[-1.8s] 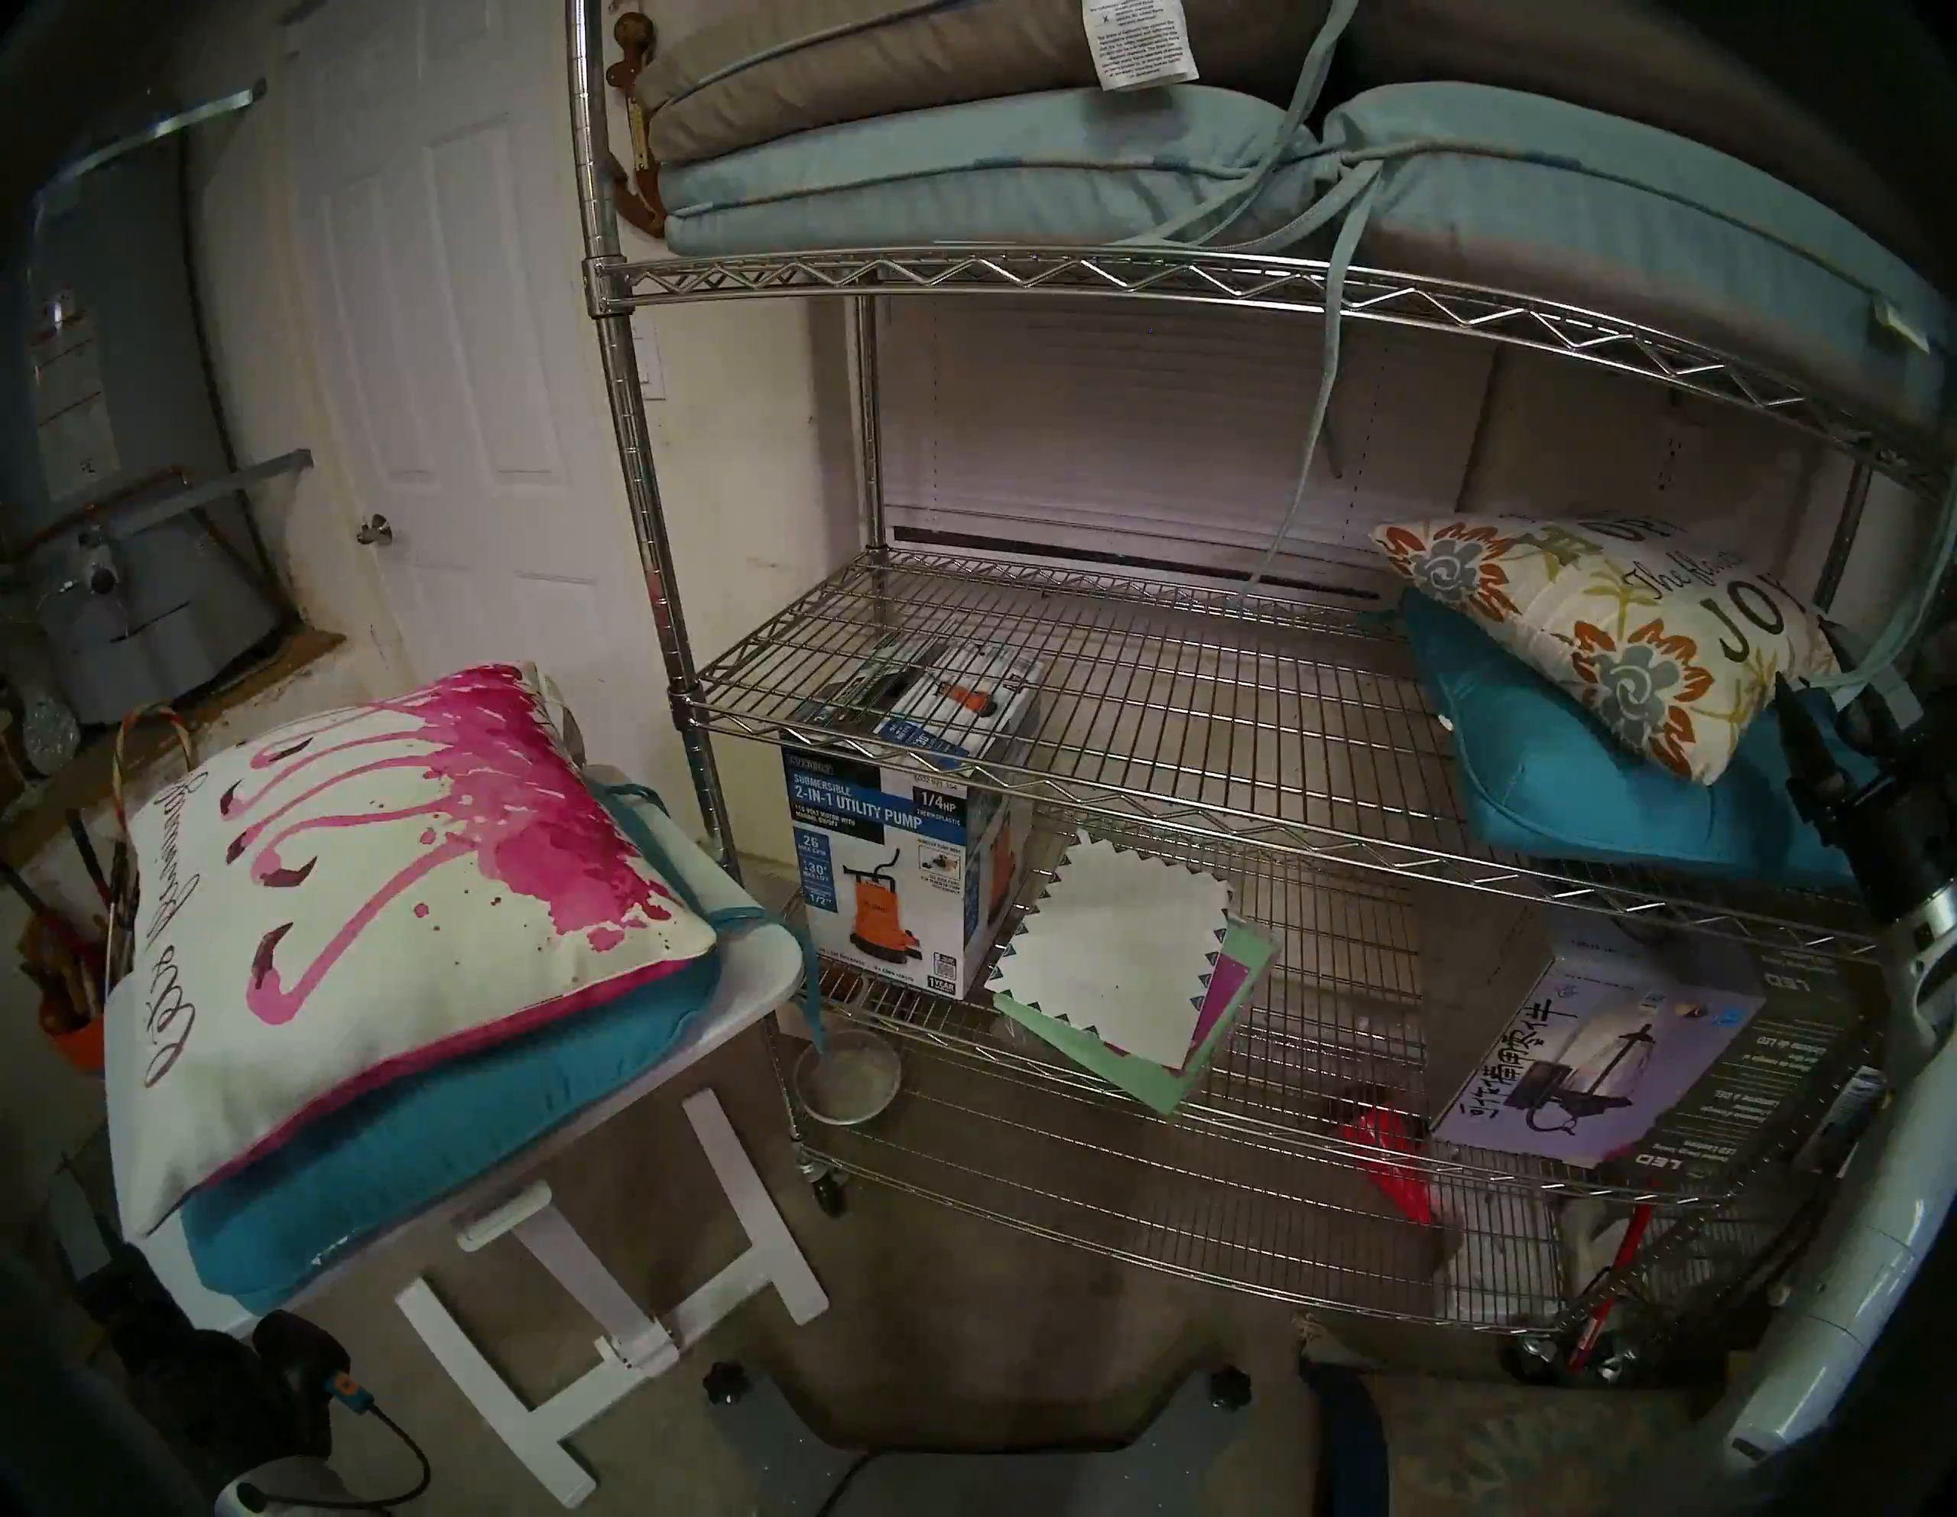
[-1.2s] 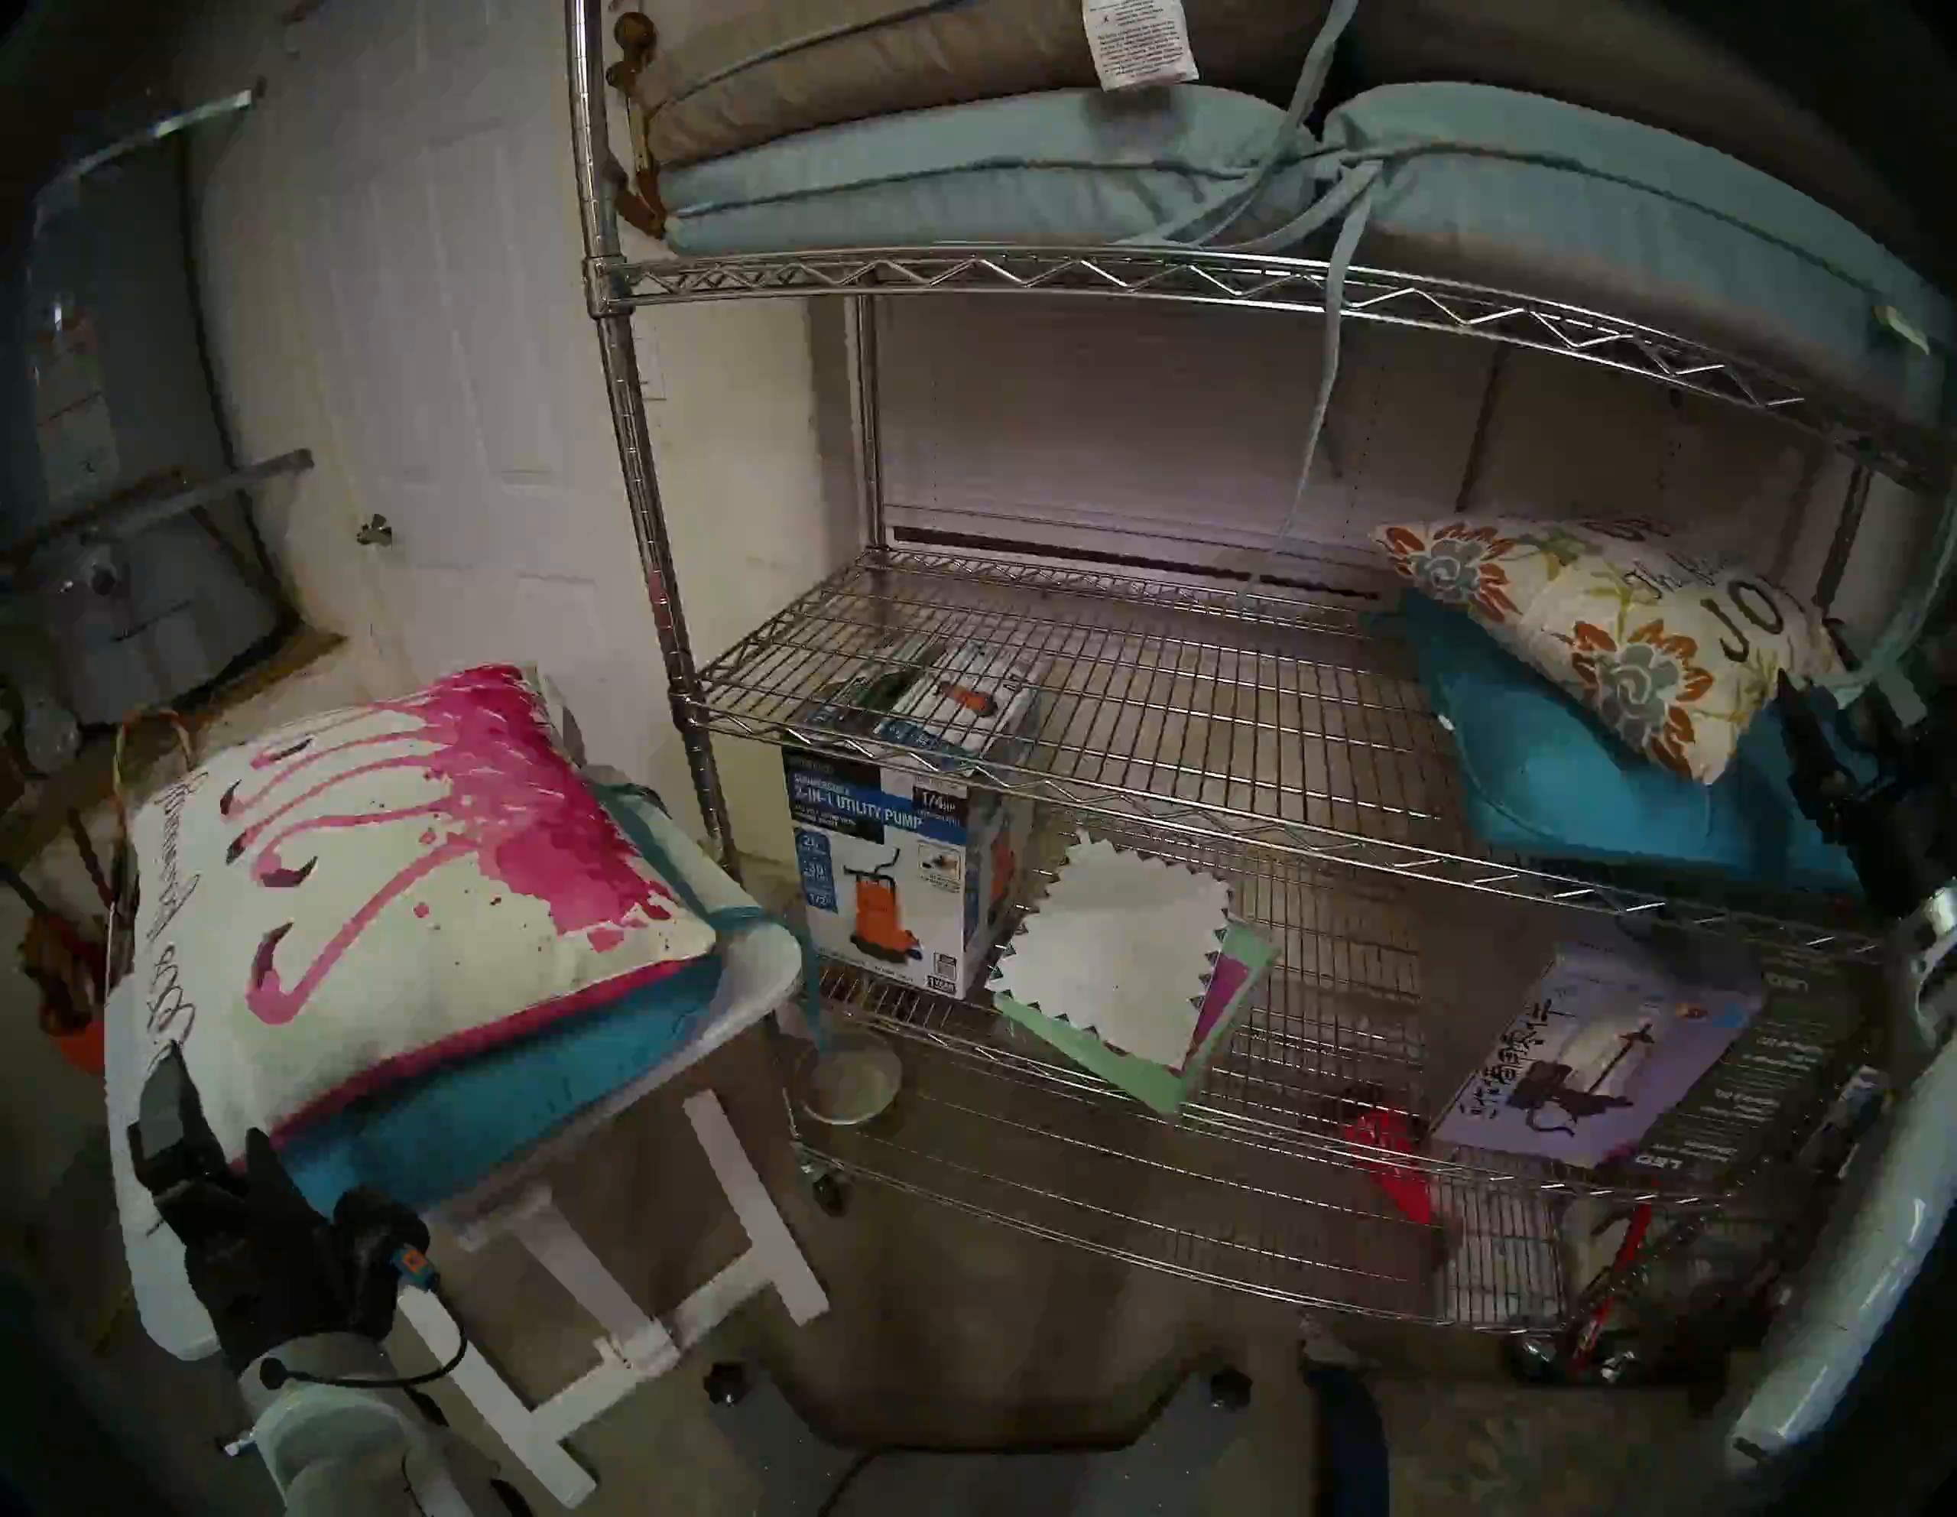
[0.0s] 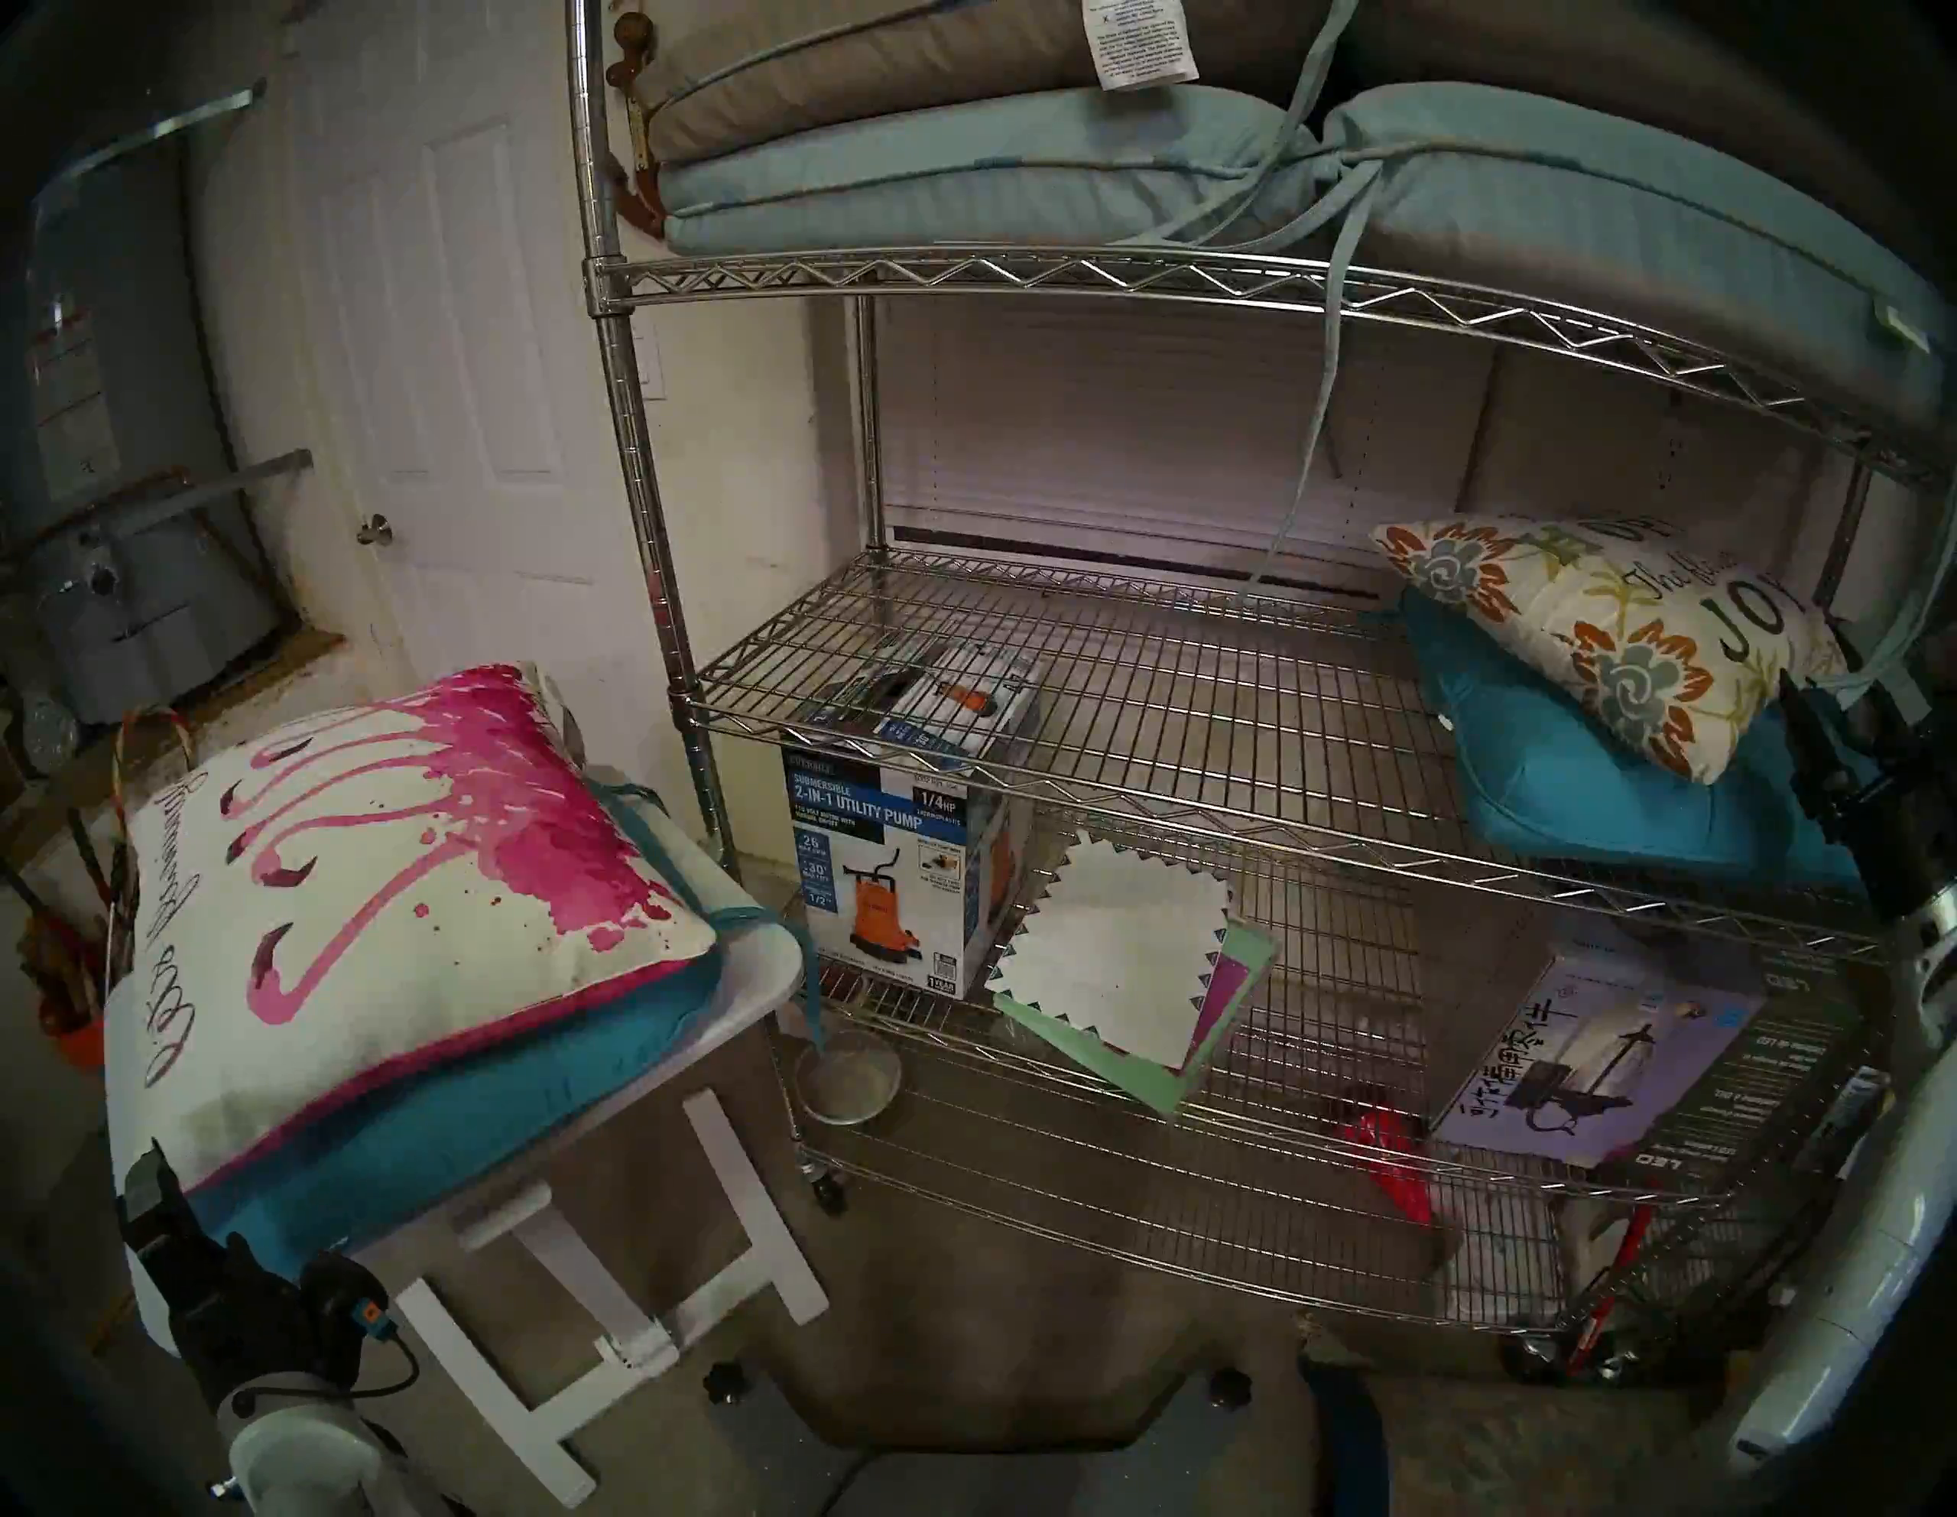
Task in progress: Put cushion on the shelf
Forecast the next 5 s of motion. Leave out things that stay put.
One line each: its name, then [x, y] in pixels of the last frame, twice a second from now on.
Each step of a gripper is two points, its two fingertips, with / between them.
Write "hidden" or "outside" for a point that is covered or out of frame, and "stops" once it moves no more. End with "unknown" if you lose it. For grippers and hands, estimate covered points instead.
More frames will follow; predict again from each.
robot's left gripper: outside/[249, 1231] [182, 1111]/[239, 1200] [173, 1078]/[228, 1170] outside/[216, 1181] [163, 1069]/[210, 1163] [164, 1049]/[212, 1141] [162, 1028]/[210, 1120] stops
robot's right gripper: [1785, 680]/[1812, 628] [1785, 681]/[1812, 628] [1785, 682]/[1812, 628] [1785, 682]/[1812, 628] [1785, 682]/[1812, 628] [1785, 682]/[1812, 628] [1785, 682]/[1813, 628] [1781, 690]/[1811, 635] [1760, 718]/[1806, 662] [1715, 746]/[1790, 689] [1620, 800]/[1718, 733]

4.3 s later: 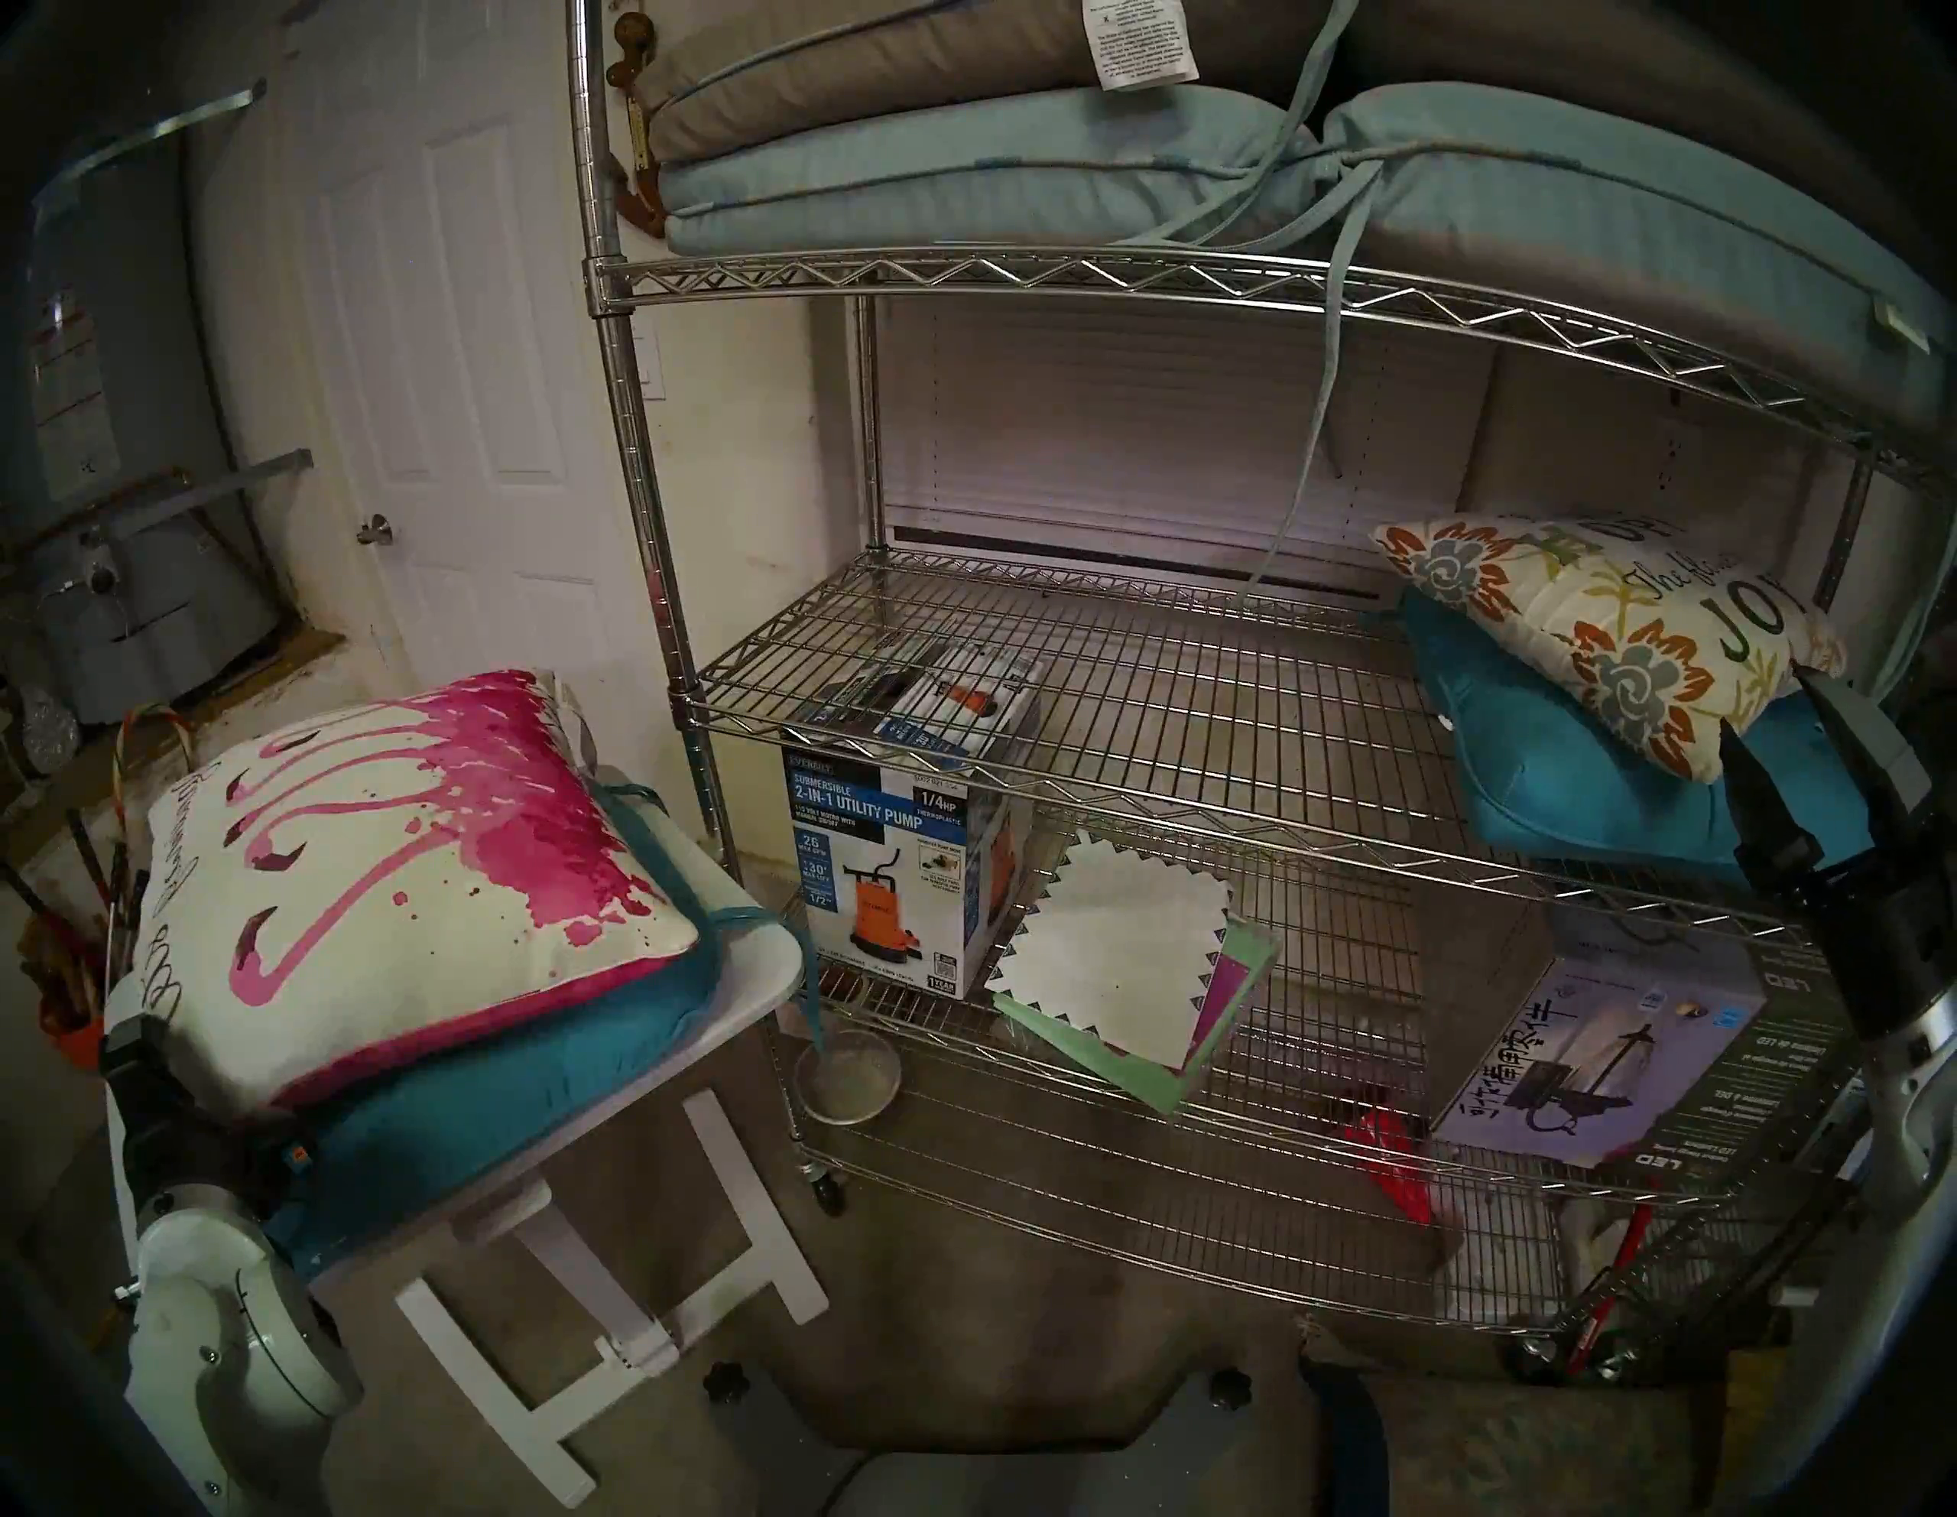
robot's right gripper: [1730, 734]/[1795, 678] [1668, 772]/[1759, 709] [1561, 848]/[1666, 779] [1420, 924]/[1507, 863] [1270, 990]/[1335, 941] [1140, 1005]/[1180, 969] [1030, 972]/[1034, 951] [1013, 944]/[990, 929] [951, 967]/[912, 965] [928, 934]/[885, 939] [912, 929]/[869, 935]

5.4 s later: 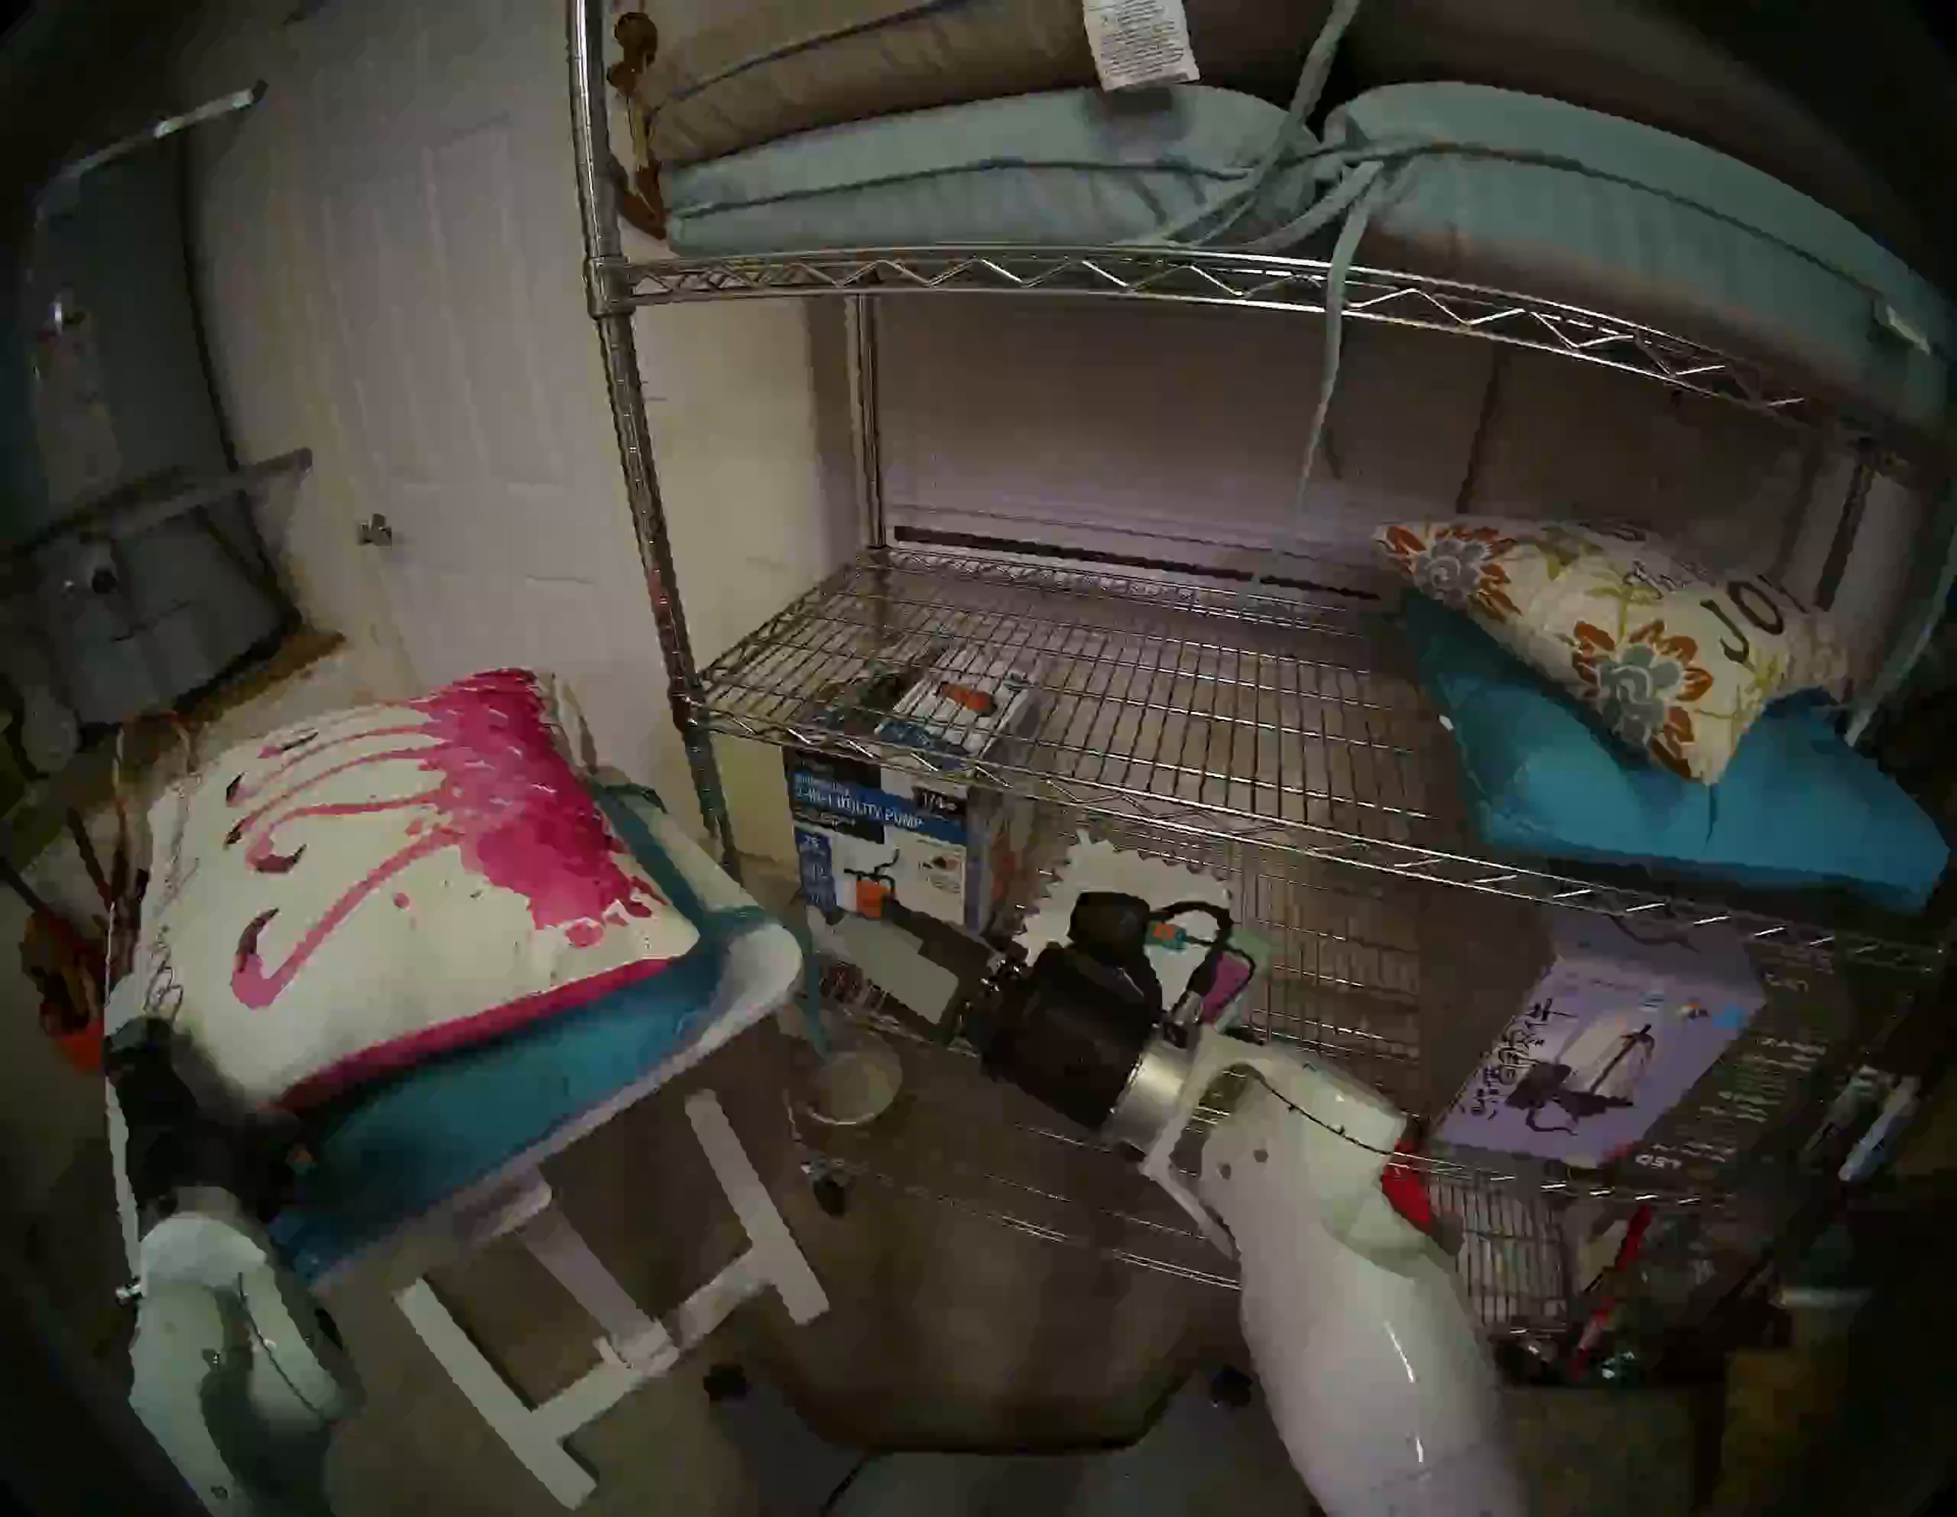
robot's right gripper: [884, 916]/[835, 922] [823, 898]/[770, 904] [767, 895]/[714, 900] [697, 908]/[641, 915] [663, 896]/[622, 869] [628, 948]/[578, 916] [607, 958]/[551, 928] [595, 967]/[535, 944] [636, 979]/[581, 957] [666, 1013]/[615, 992] [645, 1013]/[591, 993]

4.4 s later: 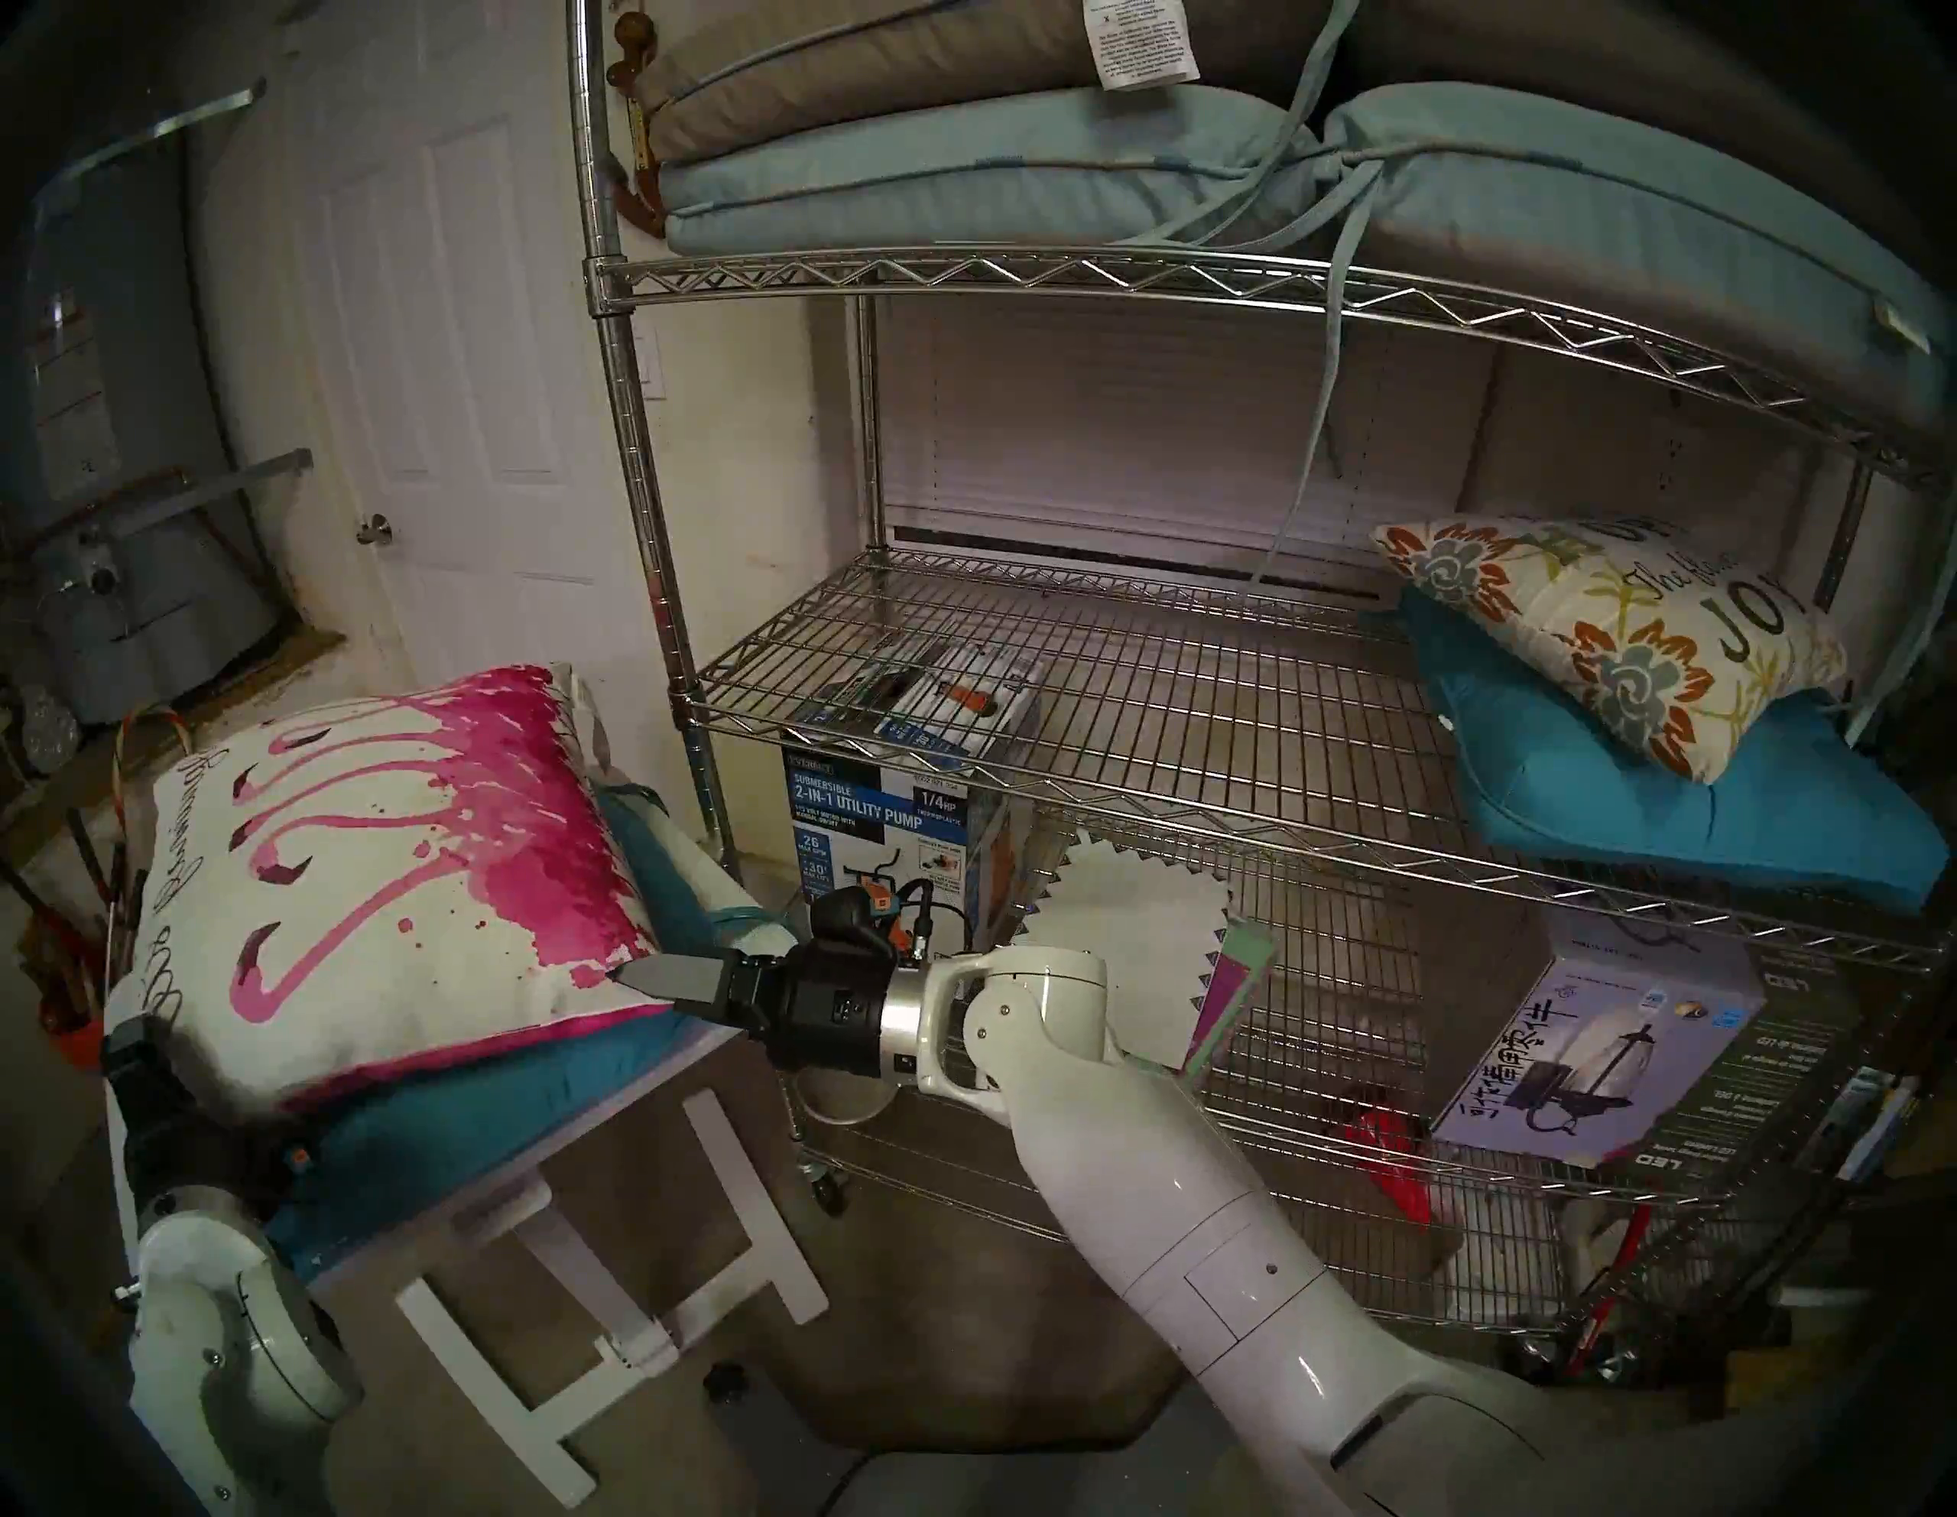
robot's right gripper: [667, 1005]/[616, 983] [649, 1019]/[596, 999] [640, 1005]/[585, 985] [630, 1006]/[571, 985] [597, 986]/[532, 964] [571, 979]/[505, 955] [583, 933]/[520, 902] [590, 958]/[531, 921] [597, 980]/[539, 943] [590, 967]/[530, 929] [584, 957]/[522, 921]

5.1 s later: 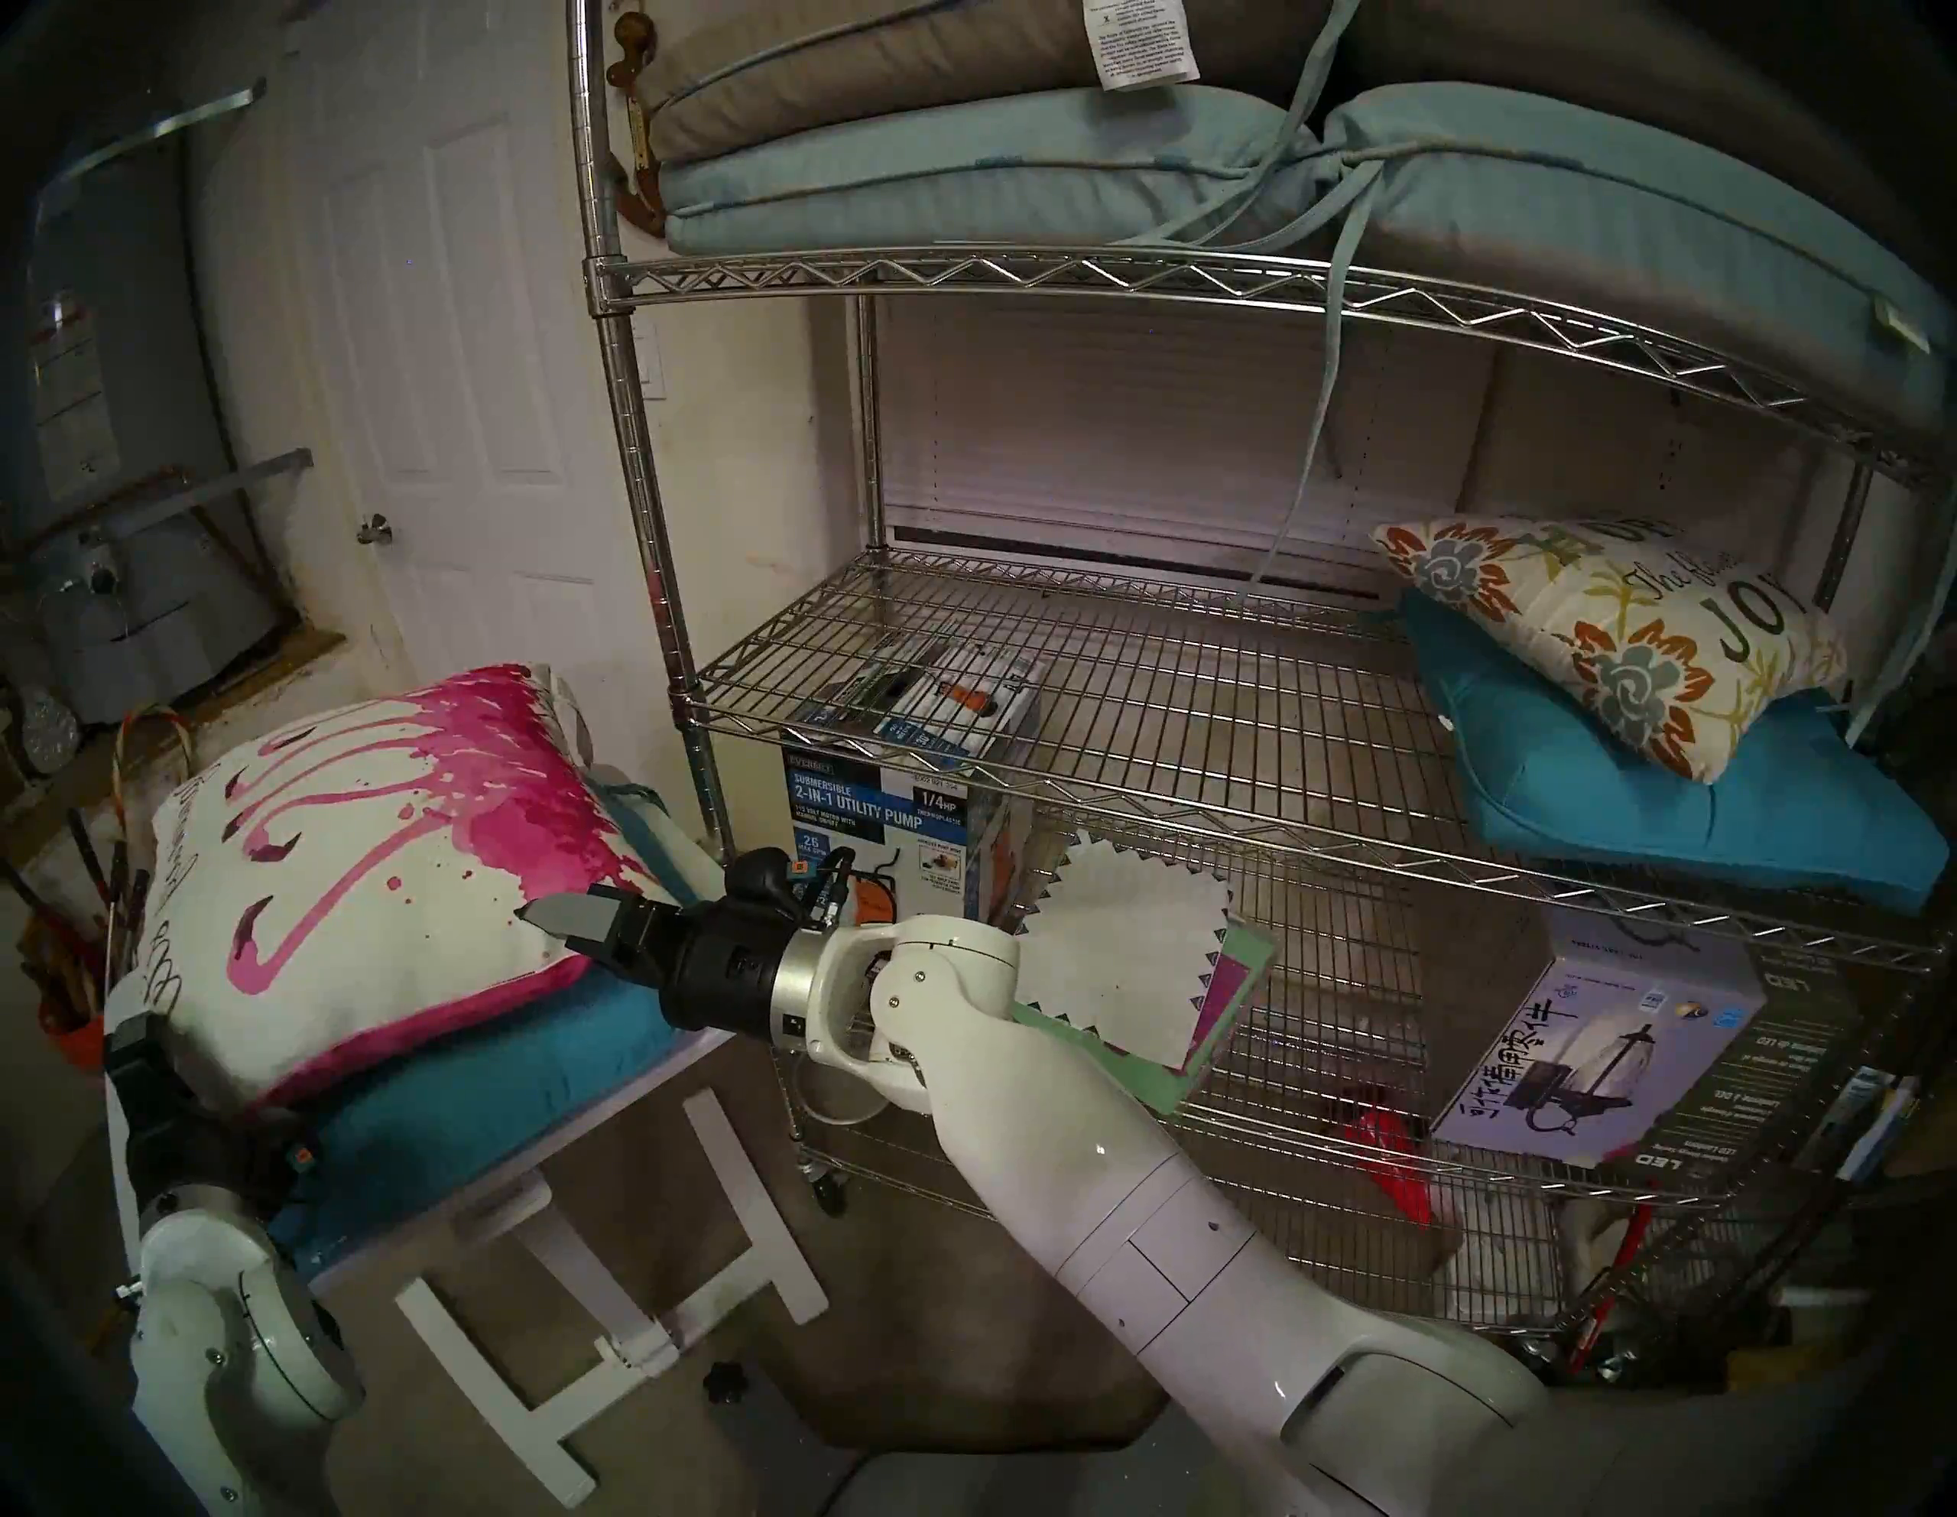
pink flamingo cushion: [388, 878] [404, 872] [419, 867] [442, 857] [493, 829] [540, 806] [563, 798] [580, 797] [591, 809] [600, 827] [612, 843]
robot's left gripper: [163, 1020]/[211, 1112] [163, 1020]/[210, 1112] [209, 1055]/[217, 1069] [256, 1026]/[264, 1040] [356, 959]/[363, 973] [434, 914]/[441, 928] [464, 898]/[470, 911] [469, 893]/[475, 907] [487, 919]/[492, 933] [505, 981]/[509, 995] [482, 1036]/[485, 1050]
robot's right gripper: [582, 955]/[521, 919] [579, 951]/[518, 915] [576, 941]/[547, 922] [615, 892]/[609, 887] [675, 802]/[669, 797] [709, 752]/[704, 747] [749, 745]/[744, 740] [781, 752]/[777, 749] [796, 775]/[793, 773] [812, 818]/[810, 816] [822, 862]/[820, 861]

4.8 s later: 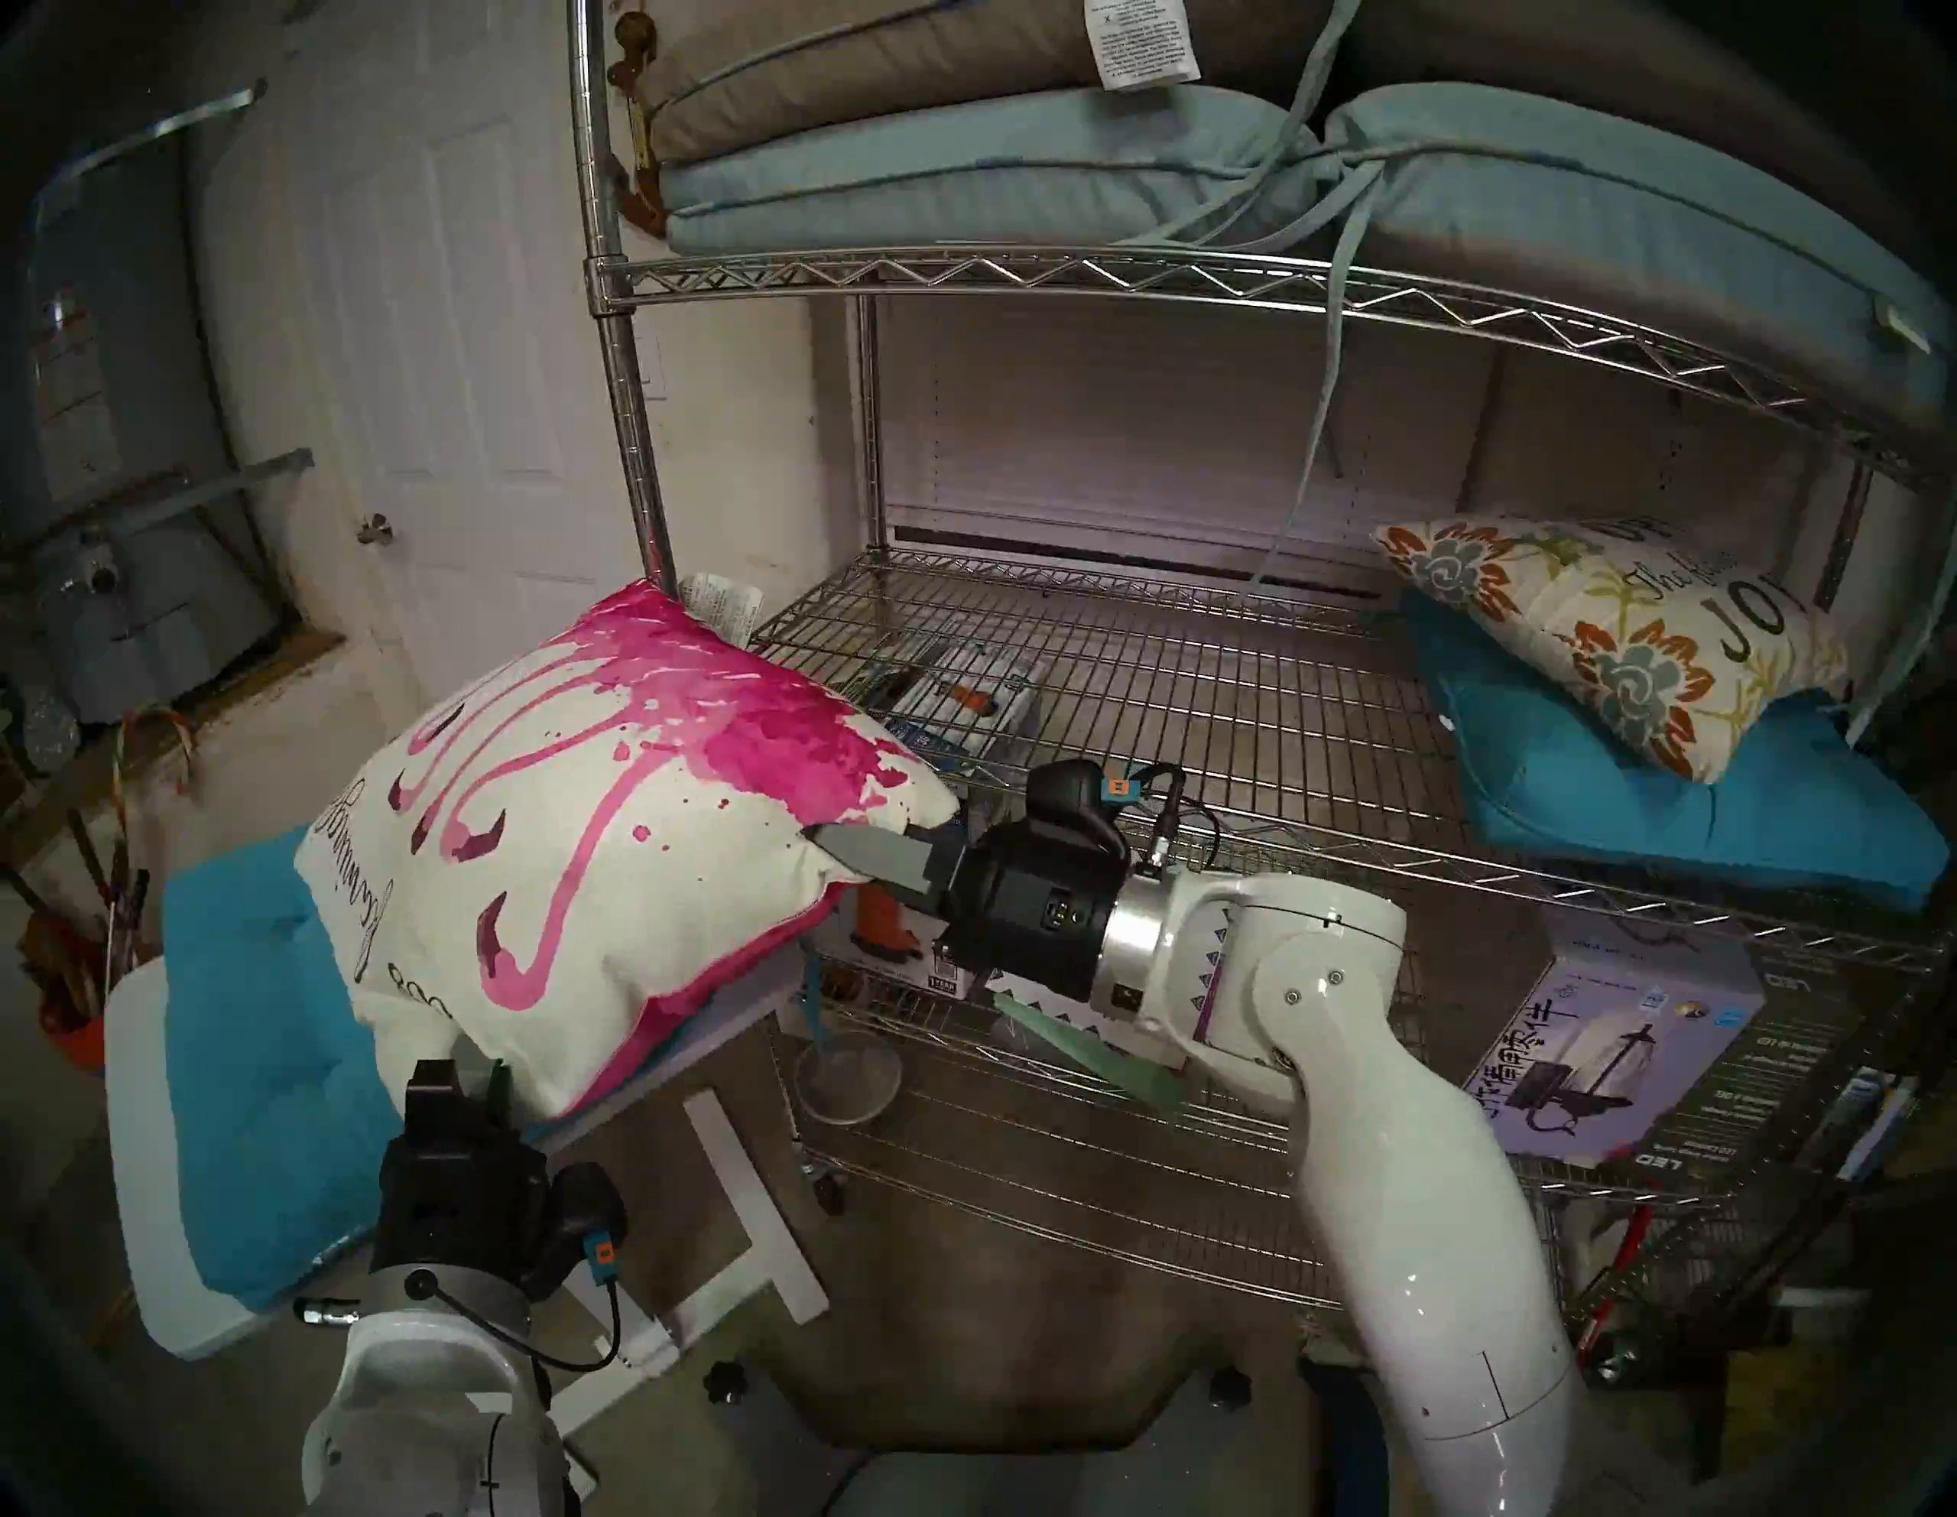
pink flamingo cushion: [605, 838] [622, 850] [639, 862] [717, 843] [795, 804] [902, 755] [985, 722] [971, 693] [962, 667] [1005, 654] [1093, 642]
robot's left gripper: [493, 1018]/[496, 1032] [469, 1056]/[471, 1070] [468, 1069]/[468, 1083] [500, 1035]/[499, 1047] [554, 921]/[554, 932] [672, 827]/[672, 837] [782, 765]/[782, 776] [762, 683]/[761, 695] [776, 642]/[773, 656] [848, 633]/[844, 648] [918, 648]/[912, 661]
robot's right gripper: [818, 845]/[816, 844] [828, 889]/[826, 888] [839, 926]/[837, 925] [895, 919]/[893, 918] [997, 846]/[995, 845] [1133, 776]/[1131, 775] [1236, 738]/[1235, 737] [1192, 744]/[1191, 742] [1187, 703]/[1186, 701] [1246, 683]/[1245, 681] [1328, 689]/[1327, 687]

